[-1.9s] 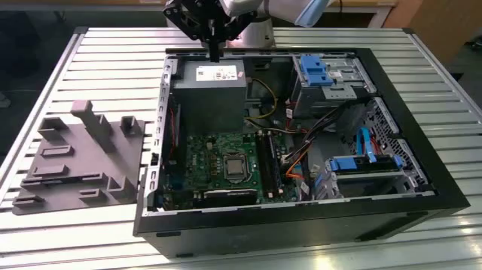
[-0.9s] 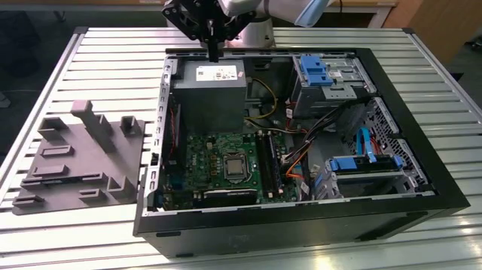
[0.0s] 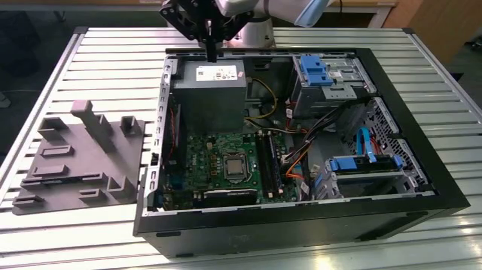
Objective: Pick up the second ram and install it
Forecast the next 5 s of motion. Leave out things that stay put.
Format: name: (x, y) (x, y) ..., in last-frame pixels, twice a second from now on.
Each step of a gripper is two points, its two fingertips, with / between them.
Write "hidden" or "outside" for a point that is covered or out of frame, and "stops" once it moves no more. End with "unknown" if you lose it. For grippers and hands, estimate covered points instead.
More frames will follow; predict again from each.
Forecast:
gripper: (213, 57)/(212, 57) (212, 57)/(211, 57) (200, 58)/(200, 58) (199, 58)/(198, 58) (197, 58)/(197, 58) (196, 58)/(195, 58) (194, 58)/(194, 58) (192, 58)/(192, 58) (190, 58)/(190, 58) stops

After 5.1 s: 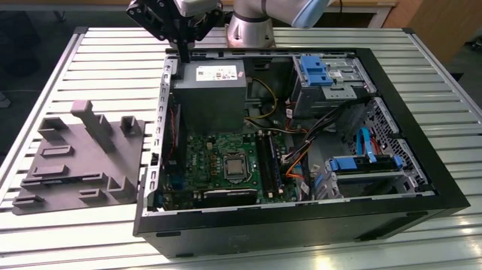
gripper: (187, 58)/(186, 58) (185, 58)/(184, 58) (183, 58)/(183, 58) (181, 58)/(181, 58) (179, 58)/(179, 58) (176, 58)/(176, 58) (174, 58)/(174, 58) (172, 58)/(172, 58) (170, 58)/(170, 58) (168, 58)/(168, 58) (166, 58)/(165, 58)

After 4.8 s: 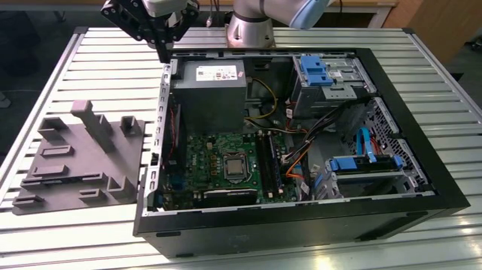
gripper: (167, 58)/(166, 58) (164, 58)/(164, 58) (162, 58)/(162, 58) (160, 58)/(159, 58) (157, 58)/(157, 58) (154, 58)/(154, 58) (151, 58)/(151, 58) (148, 58)/(148, 58) (145, 59)/(144, 59) (142, 59)/(142, 59) (134, 59)/(134, 59)

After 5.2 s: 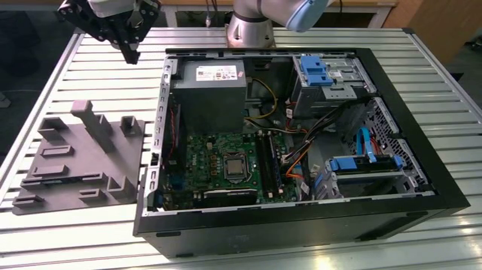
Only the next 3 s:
gripper: (133, 59)/(132, 59) (129, 59)/(129, 59) (125, 59)/(125, 59) (122, 59)/(122, 59) (120, 59)/(119, 59) (118, 59)/(117, 59) (115, 59)/(115, 59)

